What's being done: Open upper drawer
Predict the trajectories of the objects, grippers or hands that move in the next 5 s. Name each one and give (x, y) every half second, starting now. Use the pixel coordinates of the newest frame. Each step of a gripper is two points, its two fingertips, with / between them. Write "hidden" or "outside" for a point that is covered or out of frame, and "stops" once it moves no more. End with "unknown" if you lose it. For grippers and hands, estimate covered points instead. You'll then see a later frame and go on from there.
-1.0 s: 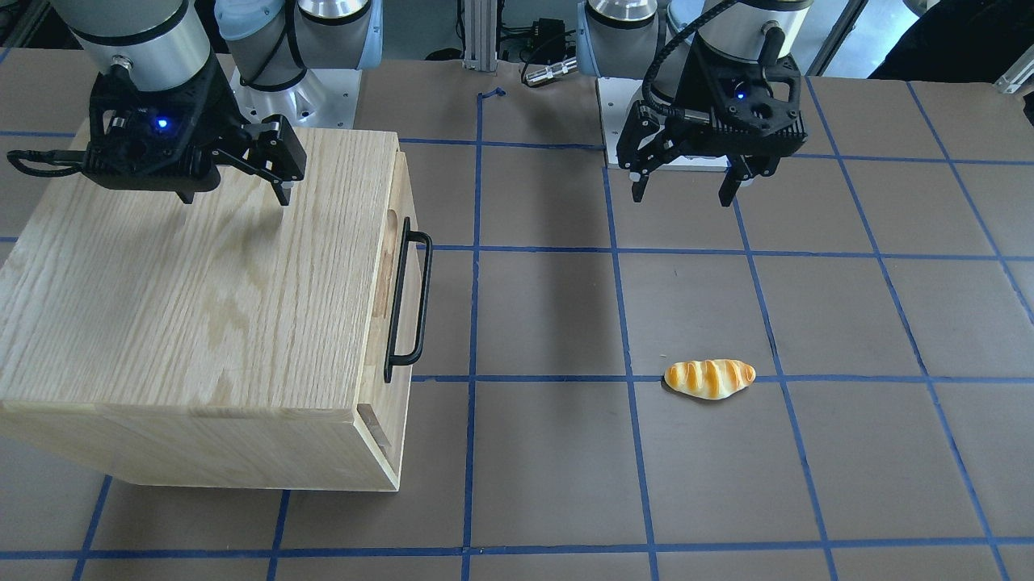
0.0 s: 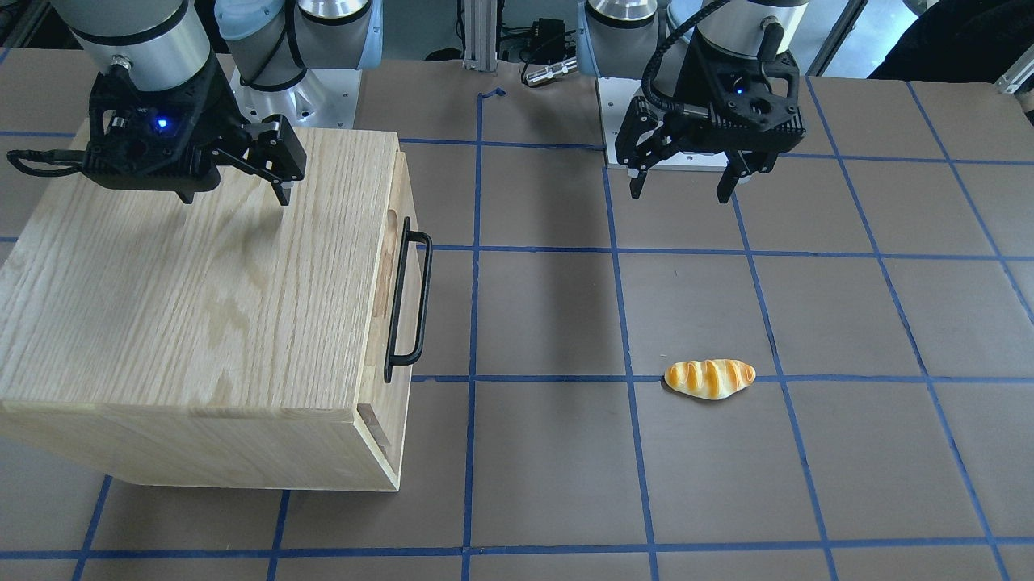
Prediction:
wooden upper drawer with black handle: (275, 307) (275, 307) (275, 307) (275, 307) (275, 307) (299, 307) (337, 307) (376, 307) (410, 307) (442, 307) (475, 307)
robot's left gripper: (716, 199)/(637, 195) (709, 207)/(631, 203) (676, 222)/(600, 213) (591, 268)/(518, 252) (502, 296)/(430, 273) (486, 312)/(416, 289) (491, 324)/(423, 300) (561, 337)/(494, 316) (651, 344)/(584, 328) (693, 335)/(627, 322) (719, 265)/(647, 256)

